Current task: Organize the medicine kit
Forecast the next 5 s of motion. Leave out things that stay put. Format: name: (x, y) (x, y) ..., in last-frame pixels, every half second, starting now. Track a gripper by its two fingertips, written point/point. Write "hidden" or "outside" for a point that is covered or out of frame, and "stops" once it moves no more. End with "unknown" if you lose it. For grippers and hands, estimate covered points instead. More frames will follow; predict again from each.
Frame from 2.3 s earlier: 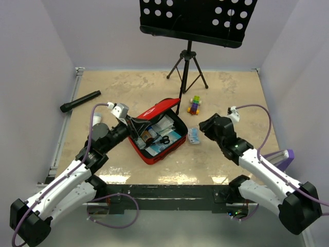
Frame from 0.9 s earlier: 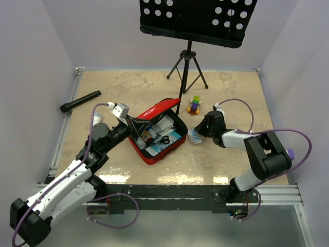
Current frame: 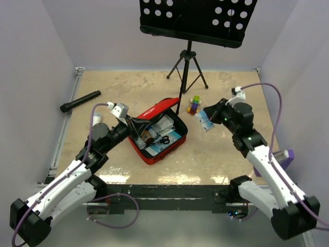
red first aid case: (158, 131) (158, 130) (157, 129) (156, 128) (154, 126) (153, 125) (153, 125) (152, 125) (152, 125) (150, 123) (148, 121)
blue and clear plastic packet: (204, 120) (194, 122) (184, 124) (172, 117) (161, 111) (153, 110) (147, 109) (143, 106) (140, 102) (134, 98) (127, 93)
robot's left gripper: (148, 120)/(149, 121) (147, 120)/(148, 120) (150, 115)/(151, 116) (145, 108)/(146, 109) (135, 105)/(137, 105) (130, 103)/(131, 103) (129, 103)/(131, 103) (130, 104)/(132, 104) (128, 104)/(129, 104) (118, 101)/(119, 101) (115, 101)/(116, 100)
robot's right gripper: (205, 108)/(205, 108) (201, 109)/(201, 109) (181, 113)/(181, 113) (175, 106)/(175, 106) (161, 102)/(161, 102) (153, 95)/(153, 95) (146, 103)/(146, 103) (144, 104)/(144, 104) (139, 98)/(139, 98) (134, 97)/(134, 97) (128, 86)/(128, 86)

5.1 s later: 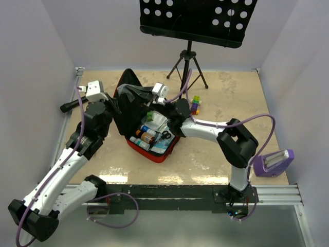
blue and clear plastic packet: (126, 92) (128, 86) (132, 75) (137, 77) (139, 91) (139, 102) (136, 106) (135, 108) hidden hidden hidden
robot's left gripper: (114, 101)/(116, 100) (112, 101)/(114, 100) (111, 102)/(112, 101) (115, 107)/(117, 106) (121, 113)/(122, 112) (119, 117)/(120, 116) (119, 117)/(120, 117) (120, 117)/(121, 117) stops
robot's right gripper: (127, 85)/(127, 85) (125, 81)/(125, 81) (130, 69)/(130, 69) (140, 67)/(140, 67) (147, 83)/(147, 83) (135, 92)/(135, 92) (131, 100)/(131, 100) (126, 96)/(126, 96) (117, 102)/(117, 102) (126, 105)/(126, 105) (126, 106)/(126, 106)

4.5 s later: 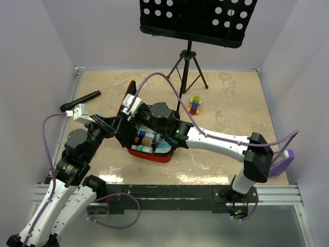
blue and clear plastic packet: hidden hidden (133, 113) (135, 113) (133, 112) (133, 112) (135, 112) (137, 109) (139, 108) hidden (148, 127)
robot's right gripper: (126, 105)/(126, 105) (126, 106)/(126, 106) (124, 112)/(124, 112) (123, 121)/(123, 121) (123, 122)/(123, 122) (122, 123)/(122, 122) (123, 126)/(123, 121) (123, 126)/(125, 118) (122, 130)/(125, 113) (121, 131)/(126, 110) (136, 104)/(150, 87)

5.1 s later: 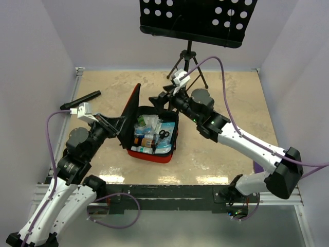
blue and clear plastic packet: (148, 127) (147, 127) (146, 127) (145, 127) (145, 115) (141, 112) (136, 110) (134, 107) (131, 107) (130, 106) (129, 109)
robot's right gripper: (149, 98)/(162, 88) (147, 121)/(159, 114) (149, 128)/(156, 124) (150, 125)/(150, 125) (149, 109)/(149, 109) (146, 108)/(146, 108) (140, 106)/(140, 106) (137, 102)/(137, 102) (134, 103)/(134, 103) (133, 100)/(133, 101) (131, 103)/(131, 103)

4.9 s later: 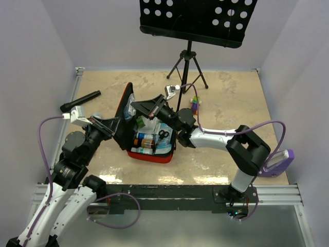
red first aid case: (145, 128) (145, 128) (145, 128) (145, 128) (152, 133) (152, 136) (152, 137) (153, 138) (153, 134) (151, 129) (146, 131)
robot's left gripper: (118, 119)/(119, 118) (118, 119)/(119, 118) (118, 119)/(119, 119) (117, 119)/(118, 119) (134, 120)/(138, 120) (125, 124)/(139, 125) (116, 112)/(131, 121) (122, 136)/(139, 133) (132, 138)/(143, 136) (132, 147)/(142, 145) (115, 137)/(129, 130)
robot's right gripper: (131, 103)/(131, 103) (125, 109)/(126, 111) (136, 102)/(138, 102) (126, 113)/(127, 112) (163, 101)/(178, 101) (177, 121)/(193, 123) (181, 129)/(195, 130) (169, 141)/(183, 143) (163, 128)/(177, 128) (144, 110)/(159, 106) (170, 106)/(186, 106)

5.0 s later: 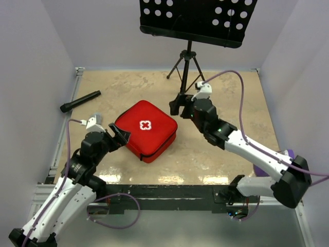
red first aid case: (146, 131) (147, 131) (149, 126) (150, 123) (150, 123) (150, 123) (150, 123) (150, 123) (148, 124) (148, 126) (153, 126)
robot's left gripper: (116, 138)/(129, 132) (112, 125)/(128, 117) (120, 127)/(129, 124) (119, 132)/(129, 128) (128, 134)/(137, 130) (129, 135)/(138, 131) (129, 135)/(138, 131) (129, 134)/(138, 131) (133, 147)/(142, 142) (133, 146)/(141, 141) (135, 141)/(141, 137)
robot's right gripper: (170, 103)/(187, 104) (165, 138)/(178, 139) (159, 131)/(172, 132) (154, 127)/(171, 125) (156, 144)/(170, 141) (157, 149)/(167, 147) (157, 148)/(164, 147) (161, 148)/(162, 148) (157, 150)/(157, 150) (145, 157)/(145, 157) (156, 158)/(156, 158)

